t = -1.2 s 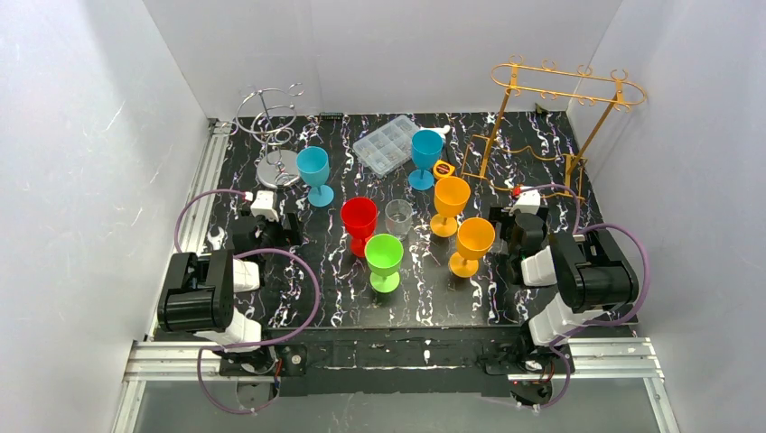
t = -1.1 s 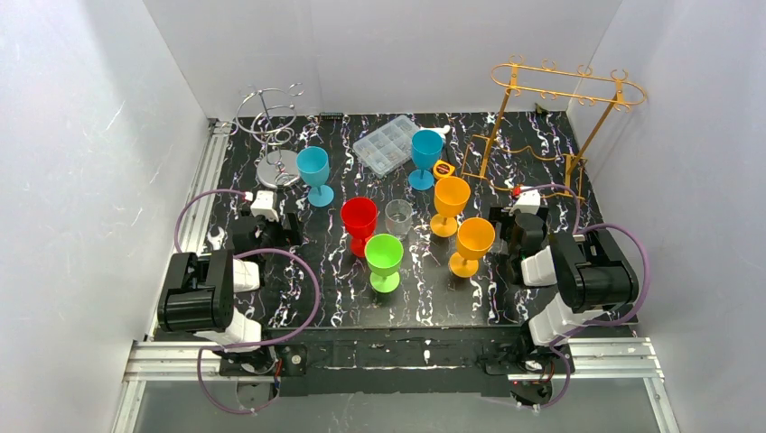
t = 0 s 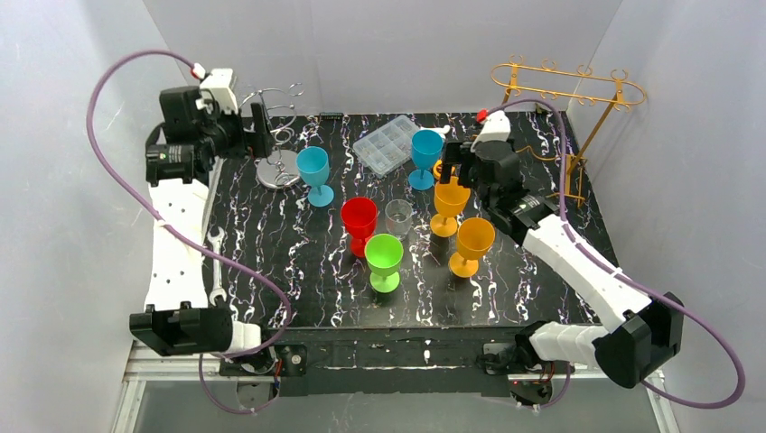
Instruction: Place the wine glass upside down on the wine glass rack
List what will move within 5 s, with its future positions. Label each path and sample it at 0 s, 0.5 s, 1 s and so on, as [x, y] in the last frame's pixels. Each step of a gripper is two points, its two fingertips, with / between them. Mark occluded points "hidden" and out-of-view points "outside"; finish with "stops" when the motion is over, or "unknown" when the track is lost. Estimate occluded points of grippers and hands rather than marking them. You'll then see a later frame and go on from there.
clear wine glass: [399, 221] [399, 221] [399, 221] [399, 221] [399, 221] [399, 221] [399, 221] [399, 221] [398, 221] [394, 200] [391, 154]
silver wire glass rack: [273, 139] [273, 139] [273, 139] [273, 139] [273, 138] [272, 140] [273, 155] [274, 170] [275, 184] stops
robot's left gripper: [237, 140]/[274, 142] [232, 106]/[267, 105] [258, 105]/[277, 104] [266, 98]/[276, 97] [258, 99]/[279, 99] [266, 97]/[268, 97] [273, 123]/[275, 123] [276, 145]/[280, 146] [264, 139]/[294, 148] [250, 112]/[284, 121] [254, 125]/[287, 133]
robot's right gripper: [445, 160]/[483, 160] [417, 179]/[453, 170] [400, 186]/[432, 174] [399, 192]/[427, 180] [407, 199]/[433, 190] [413, 206]/[435, 198] [413, 207]/[435, 200] [403, 210]/[421, 205] [406, 212]/[410, 211] [405, 176]/[410, 175] [399, 139]/[404, 137]

